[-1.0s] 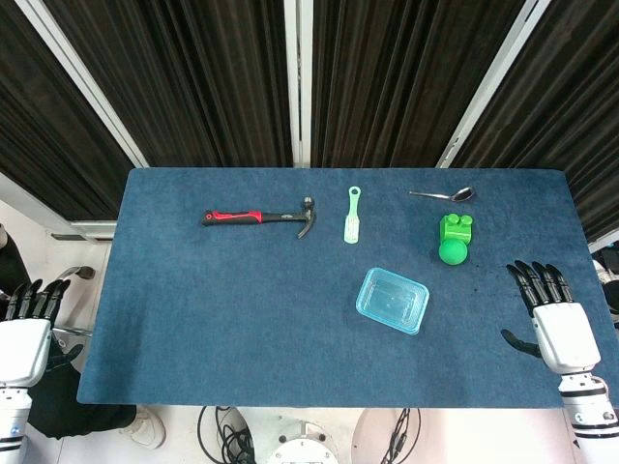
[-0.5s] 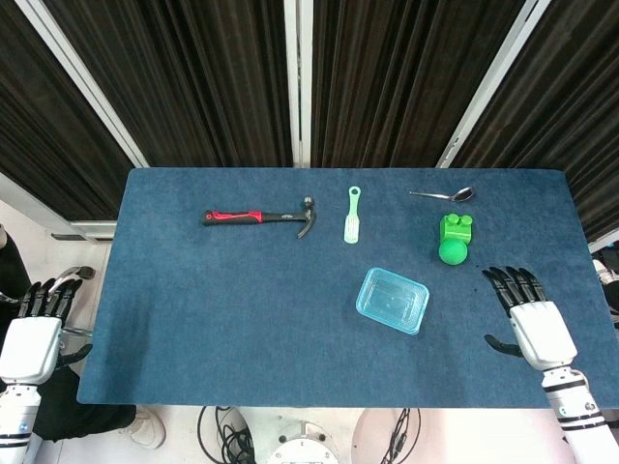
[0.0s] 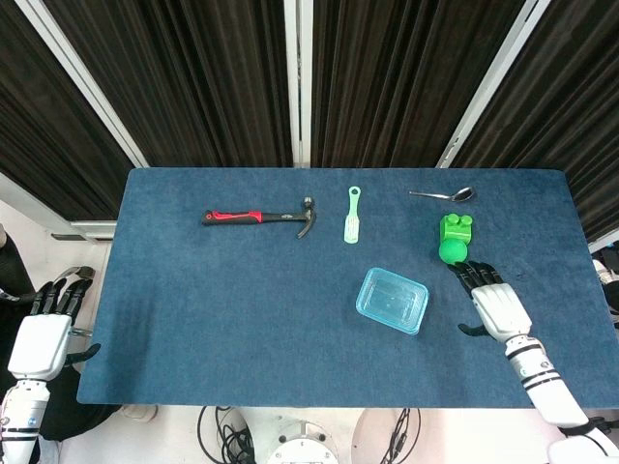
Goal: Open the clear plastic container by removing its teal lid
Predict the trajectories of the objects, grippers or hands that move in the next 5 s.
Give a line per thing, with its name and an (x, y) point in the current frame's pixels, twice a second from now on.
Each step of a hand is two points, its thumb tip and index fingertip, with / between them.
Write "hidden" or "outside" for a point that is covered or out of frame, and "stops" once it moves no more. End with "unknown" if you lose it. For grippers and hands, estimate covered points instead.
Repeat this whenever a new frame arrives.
teal lid: (393, 301) (367, 294) (320, 281) (320, 281) (320, 281) (320, 281) (320, 281) (321, 283) (322, 295) (320, 301) (319, 302)
clear plastic container: (393, 302) (367, 295) (320, 282) (320, 282) (320, 282) (320, 282) (320, 282) (321, 285) (322, 297) (320, 302) (319, 303)
left robot hand: (100, 344)/(92, 280) (103, 340)/(97, 274) (131, 329)/(136, 266) (217, 310)/(250, 254) (265, 307)/(305, 257) (291, 302)/(329, 251) (294, 306)/(331, 254) (297, 309)/(331, 257) (298, 319)/(333, 267) (296, 323)/(331, 270) (293, 323)/(329, 270)
right robot hand: (458, 326)/(448, 265) (397, 305)/(372, 249) (359, 289)/(333, 238) (420, 291)/(405, 231) (455, 307)/(448, 245) (450, 313)/(444, 251) (431, 320)/(421, 261) (370, 324)/(354, 273) (353, 322)/(337, 270) (346, 325)/(331, 274) (344, 328)/(328, 277)

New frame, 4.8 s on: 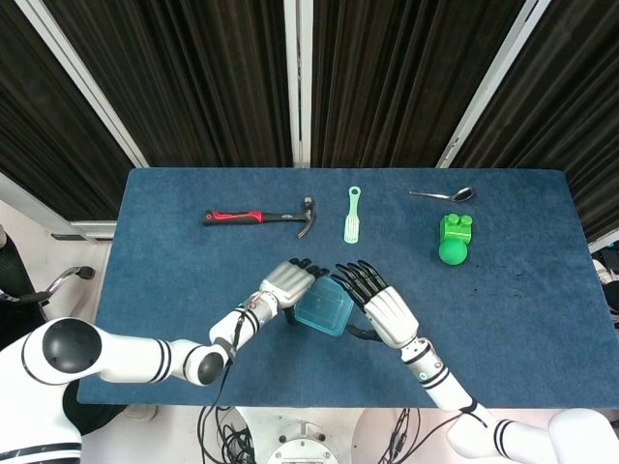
teal lid: (320, 304) (318, 301) (318, 300) (318, 299) (318, 297) (318, 295) (318, 296) (320, 298) (327, 294) (356, 274) (385, 250)
clear plastic container: (320, 304) (318, 302) (318, 301) (318, 300) (317, 298) (317, 297) (317, 300) (321, 307) (331, 307) (339, 306) (339, 306)
left robot hand: (293, 324)/(330, 271) (294, 321)/(328, 270) (295, 320)/(327, 268) (294, 319)/(326, 267) (294, 318)/(325, 266) (294, 318)/(325, 266) (293, 322)/(326, 267) (290, 321)/(325, 265) (268, 305)/(296, 246) (236, 288)/(252, 227) (196, 282)/(202, 219)
right robot hand: (346, 327)/(330, 276) (340, 330)/(325, 279) (338, 334)/(319, 283) (338, 330)/(320, 279) (339, 327)/(321, 276) (338, 323)/(324, 271) (340, 312)/(322, 280) (343, 314)/(329, 294) (344, 301)/(334, 287) (367, 275)/(358, 265) (402, 252)/(395, 227)

